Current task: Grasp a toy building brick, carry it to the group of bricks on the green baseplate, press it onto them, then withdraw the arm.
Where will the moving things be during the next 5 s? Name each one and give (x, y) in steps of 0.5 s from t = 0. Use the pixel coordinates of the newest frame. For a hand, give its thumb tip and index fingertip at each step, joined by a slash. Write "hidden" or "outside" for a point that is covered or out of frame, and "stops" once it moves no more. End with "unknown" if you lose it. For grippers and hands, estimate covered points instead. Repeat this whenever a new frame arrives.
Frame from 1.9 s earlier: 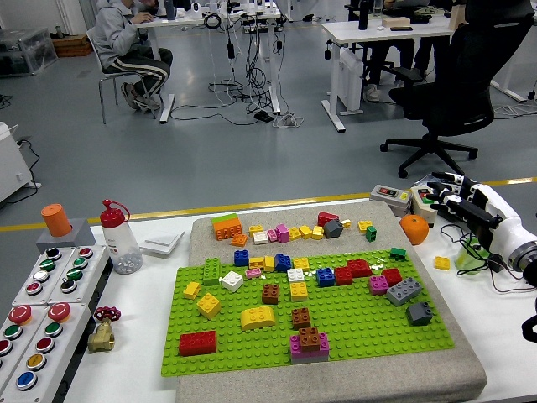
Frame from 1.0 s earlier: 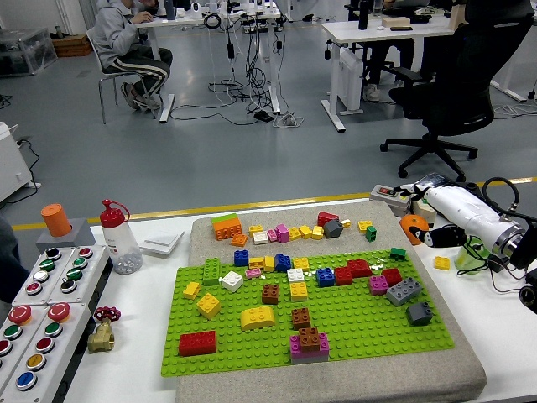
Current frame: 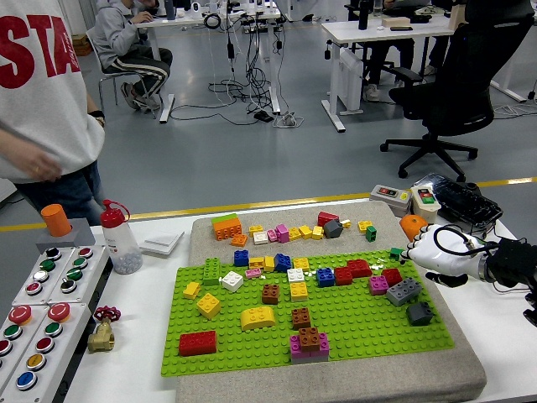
long gray toy brick: (404, 291) (404, 291) (404, 291) (404, 291) (404, 291) (404, 291) (404, 291) (404, 293) (401, 292) (393, 282) (383, 264)
white and black robot hand: (426, 275)/(400, 260) (422, 285)/(397, 272) (420, 288)/(395, 273) (423, 290)/(399, 275) (423, 286)/(400, 272) (423, 290)/(400, 275) (420, 290)/(398, 275) (418, 294)/(397, 278) (414, 295)/(393, 280) (404, 285)/(385, 272) (394, 270)/(378, 254)
human hand on the left: (55, 165)/(59, 177) outside outside outside (317, 210)/(336, 219) (368, 285)/(377, 296) (337, 248)/(350, 257) (280, 209)/(289, 217) (212, 185)/(212, 191) (197, 188)/(201, 195) (223, 186)/(221, 192)
human hand on the right: outside (167, 134)/(168, 145) (219, 152)/(219, 162) (268, 150)/(268, 160) outside outside outside (338, 163)/(336, 172) (321, 183)/(319, 191) (307, 186)/(305, 194) (305, 183)/(303, 192)

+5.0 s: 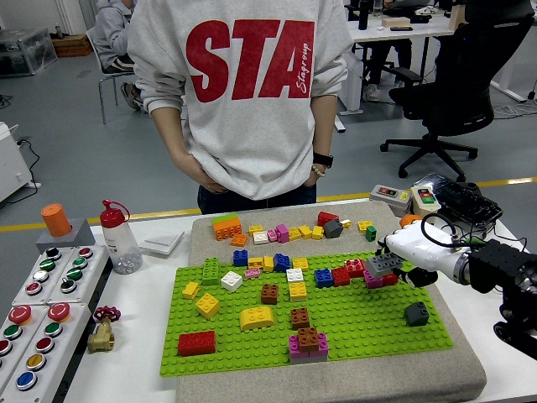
long gray toy brick: (383, 264) (320, 310) (300, 329) (303, 328) (300, 331) (302, 334) (301, 334) (267, 357) (254, 376) (245, 384) (306, 331)
white and black robot hand: (394, 270)/(378, 254) (331, 317)/(315, 297) (312, 337)/(294, 315) (314, 336)/(296, 314) (310, 339)/(295, 317) (312, 342)/(298, 319) (314, 343)/(295, 319) (315, 337)/(298, 313) (321, 320)/(306, 293) (333, 292)/(322, 265) (342, 269)/(334, 249)
human hand on the left: (223, 186)/(221, 192) (227, 194)/(223, 200) (227, 195)/(224, 201) (227, 195)/(224, 201) (227, 195)/(224, 201) (227, 195)/(224, 201) (227, 195)/(224, 201) (227, 194)/(225, 200) (225, 188)/(229, 196) (241, 301)/(244, 315) (305, 325)/(309, 341)
human hand on the right: (305, 183)/(303, 192) (303, 181)/(301, 191) (304, 181)/(302, 191) (304, 181)/(302, 191) (304, 181)/(302, 191) (304, 181)/(302, 190) (303, 180)/(301, 189) (302, 179)/(300, 188) (300, 174)/(299, 183) (306, 165)/(305, 174) (320, 165)/(318, 174)

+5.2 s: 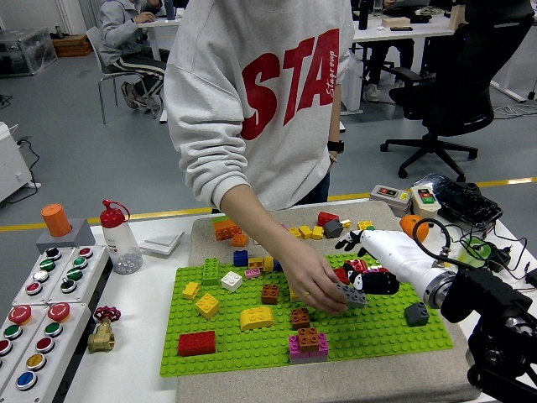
long gray toy brick: (348, 296) (363, 311) stops
white and black robot hand: (345, 264)/(336, 247) (347, 261)/(339, 243) (357, 254)/(348, 237) (363, 254)/(352, 238) (368, 259)/(354, 243) (358, 248)/(346, 226) (371, 243)/(362, 222) (364, 289)/(349, 260) (363, 320)/(342, 287) (365, 319)/(347, 288) (366, 319)/(355, 293)
human hand on the left: (341, 290)/(347, 306) (326, 273)/(332, 289) (196, 173)/(198, 180) (128, 173)/(133, 181) outside (23, 184)/(33, 187) (84, 187)/(91, 193) (99, 192)/(105, 197) (108, 188)/(112, 192) (117, 174)/(117, 179) (127, 181)/(127, 186)
human hand on the right: (326, 169)/(324, 177) (328, 173)/(326, 182) (291, 185)/(289, 194) (227, 170)/(226, 181) (142, 189)/(145, 199) (150, 171)/(151, 181) (216, 176)/(215, 186) (220, 179)/(219, 189) (215, 181)/(214, 191) stops

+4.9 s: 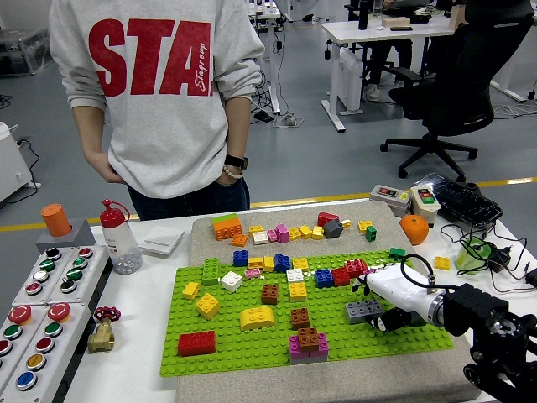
long gray toy brick: (363, 311) (362, 311) (358, 309) (339, 301) (309, 321) (301, 329) (305, 328) (306, 332) stops
white and black robot hand: (367, 318)/(353, 290) (364, 319)/(358, 297) (359, 317)/(354, 296) (339, 310)/(334, 287) (311, 331)/(302, 308) (303, 339)/(294, 315) (308, 338)/(299, 314) (310, 342)/(300, 319) stops
human hand on the left: (125, 180)/(125, 185) (132, 184)/(132, 190) (136, 187)/(135, 193) stops

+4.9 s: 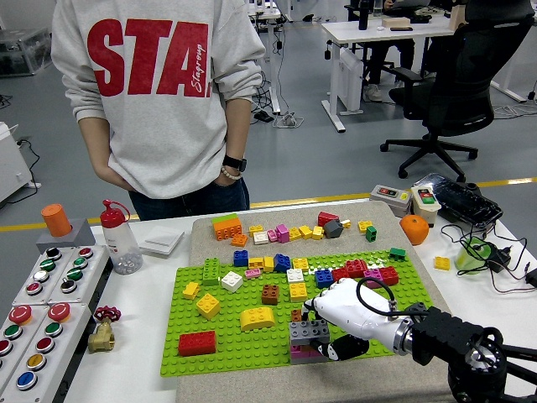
white and black robot hand: (311, 342)/(304, 319) (311, 342)/(304, 319) (311, 341)/(305, 318) (312, 342)/(306, 319) (313, 341)/(305, 318) (313, 340)/(299, 310) (314, 343)/(297, 310) (309, 342)/(287, 293) (307, 335)/(292, 313) (308, 345)/(295, 336) (310, 350)/(299, 341)
human hand on the right: (213, 182)/(212, 191) (213, 182)/(212, 191) (213, 182)/(212, 191) (214, 180)/(213, 190) (214, 180)/(213, 189) (214, 180)/(213, 189) (214, 180)/(213, 189) (214, 180)/(213, 189) (214, 180)/(213, 189) (210, 180)/(208, 190) (147, 180)/(152, 188)

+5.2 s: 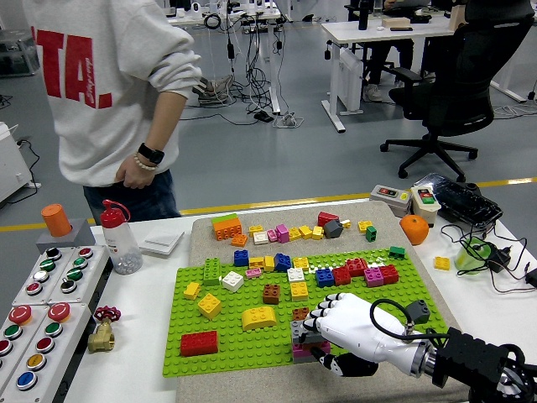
white and black robot hand: (311, 350)/(301, 341) (312, 351)/(302, 341) (312, 350)/(302, 340) (313, 310)/(302, 297) (335, 267)/(326, 250) (376, 249)/(367, 229) (417, 248)/(405, 221) (425, 247)/(413, 222) (423, 249)/(411, 227) (418, 251)/(407, 234) (415, 254)/(404, 238)
human hand on the right: (116, 180)/(125, 186) (83, 207)/(91, 209) outside outside outside outside outside outside outside outside outside

